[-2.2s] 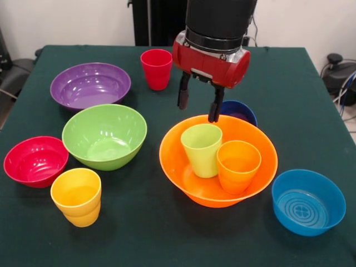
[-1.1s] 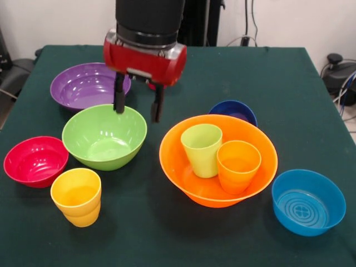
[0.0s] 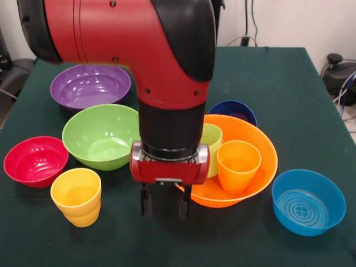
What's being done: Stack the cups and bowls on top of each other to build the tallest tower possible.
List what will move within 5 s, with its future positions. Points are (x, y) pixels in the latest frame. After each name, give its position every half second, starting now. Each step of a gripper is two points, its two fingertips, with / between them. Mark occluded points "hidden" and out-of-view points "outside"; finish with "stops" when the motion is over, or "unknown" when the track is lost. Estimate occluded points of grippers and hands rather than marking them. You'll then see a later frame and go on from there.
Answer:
robot gripper: (147, 216)/(184, 218) (147, 228)/(182, 231) (150, 229)/(184, 231) (146, 228)/(180, 230) (144, 217)/(179, 219) (133, 205)/(171, 207) (119, 201)/(156, 204) (110, 197)/(146, 201) (110, 195)/(145, 199) (101, 194)/(137, 197) (90, 190)/(126, 193)

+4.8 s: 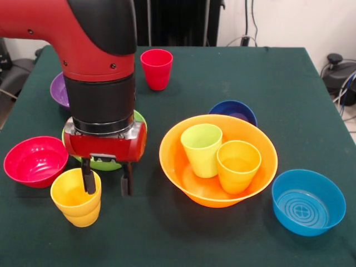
yellow cup: (77, 197) (77, 197) (77, 197) (70, 195) (64, 194) (64, 191) (79, 188) (73, 191) stops
robot gripper: (91, 193)/(126, 196) (93, 190)/(128, 193) (101, 193)/(135, 195) (96, 192)/(130, 194) (87, 189)/(121, 192) (86, 180)/(119, 183) (81, 169)/(115, 173) (70, 163)/(107, 167) (68, 162)/(105, 166) (70, 163)/(107, 167) (78, 169)/(114, 173)

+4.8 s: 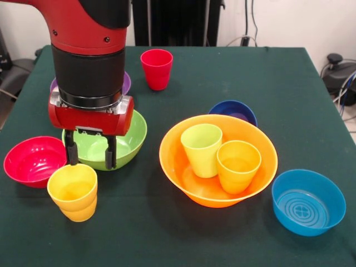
yellow cup: (73, 191) (73, 191) (78, 191) (86, 189) (87, 189) (81, 194) (77, 194) (75, 192) (77, 181) (93, 162) (122, 154)
robot gripper: (73, 165)/(110, 169) (85, 176)/(120, 180) (95, 182)/(127, 185) (100, 186)/(131, 188) (98, 187)/(130, 190) (94, 190)/(119, 193) (93, 192)/(107, 195) (92, 191)/(103, 195) (95, 180)/(106, 184) (111, 161)/(123, 166) (141, 154)/(153, 158)

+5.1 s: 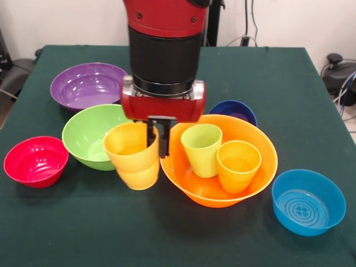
yellow cup: (132, 155) (149, 154) (160, 148) (172, 141) (187, 136) (192, 142) (189, 154) (187, 164) (185, 169) (188, 170) (192, 170)
light green cup: (202, 150) (202, 150) (202, 150) (202, 150) (210, 147) (211, 145) (209, 146) stops
robot gripper: (151, 155)/(163, 157) (166, 154)/(177, 156) (177, 148)/(188, 150) (188, 141)/(198, 144) (202, 137)/(212, 139) (207, 143)/(217, 146) (205, 154)/(214, 157) (191, 157)/(211, 160) (180, 158)/(209, 162) (181, 156)/(213, 161) (184, 150)/(217, 154)

